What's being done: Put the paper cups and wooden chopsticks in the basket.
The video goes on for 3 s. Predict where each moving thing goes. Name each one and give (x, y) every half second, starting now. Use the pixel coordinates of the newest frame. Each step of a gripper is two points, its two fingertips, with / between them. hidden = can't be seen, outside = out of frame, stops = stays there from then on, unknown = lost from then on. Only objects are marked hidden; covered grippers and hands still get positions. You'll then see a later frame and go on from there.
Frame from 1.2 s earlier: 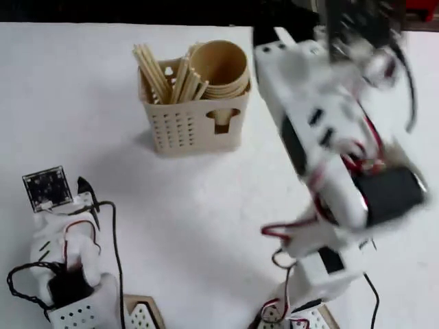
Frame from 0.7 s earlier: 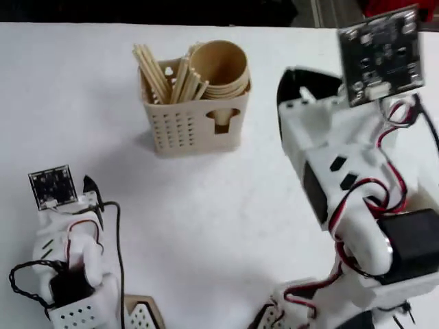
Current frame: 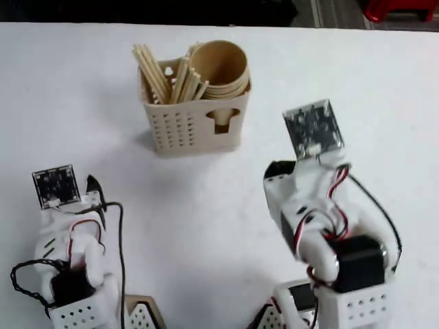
left gripper: (67, 180)/(90, 175) (73, 178)/(97, 173) (98, 189)/(118, 187) (123, 200)/(140, 201) (132, 212)/(147, 215) (131, 219)/(145, 223) (131, 219)/(145, 223)
right gripper: (273, 162)/(279, 162) (283, 169)/(289, 169) (280, 190)/(286, 190) (278, 211)/(282, 211) (277, 223)/(282, 223) stops

